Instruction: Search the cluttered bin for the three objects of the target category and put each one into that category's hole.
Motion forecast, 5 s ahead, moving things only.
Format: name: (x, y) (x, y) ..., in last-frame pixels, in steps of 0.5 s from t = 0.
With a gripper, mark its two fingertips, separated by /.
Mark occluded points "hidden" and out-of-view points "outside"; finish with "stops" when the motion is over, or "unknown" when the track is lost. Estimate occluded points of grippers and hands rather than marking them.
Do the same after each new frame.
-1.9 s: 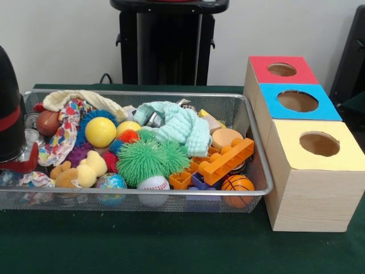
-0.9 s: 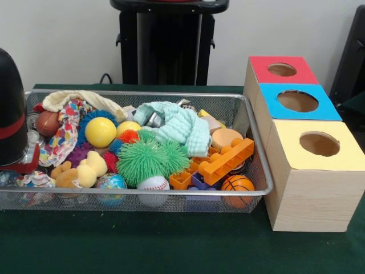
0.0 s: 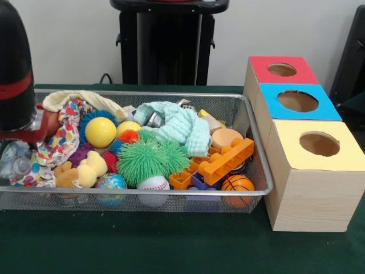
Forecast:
crushed clear plastic bottle: (15, 161) (30, 130) (83, 121) (151, 113) (215, 93) (241, 84) (249, 88) (278, 88) (301, 88) (297, 96) (294, 97)
gripper: (24, 164)/(17, 164) (40, 131)/(33, 131) (80, 123)/(73, 123) (154, 119)/(147, 120) (219, 94)/(212, 95) (240, 83)/(233, 84) (245, 93)/(238, 94) (274, 92)/(267, 93) (298, 89)/(291, 90) (292, 99)/(286, 100) (289, 97)/(284, 98)

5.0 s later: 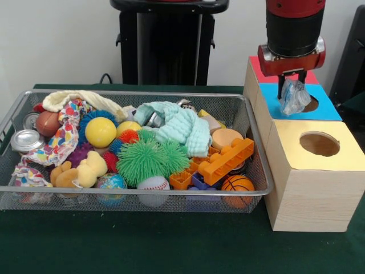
crushed clear plastic bottle: (294, 97) (301, 95) (311, 94) (303, 88) (299, 88) (298, 89) (298, 89) (305, 94) (304, 102) hidden hidden
gripper: (290, 97)/(284, 98) (298, 95)/(292, 96) (307, 93)/(301, 95) (300, 87)/(294, 88) (295, 89)/(289, 90) (295, 89)/(289, 90) (295, 89)/(290, 90) (308, 90)/(289, 93) (309, 97)/(289, 101) (306, 97)/(286, 101) (289, 94)/(268, 97)

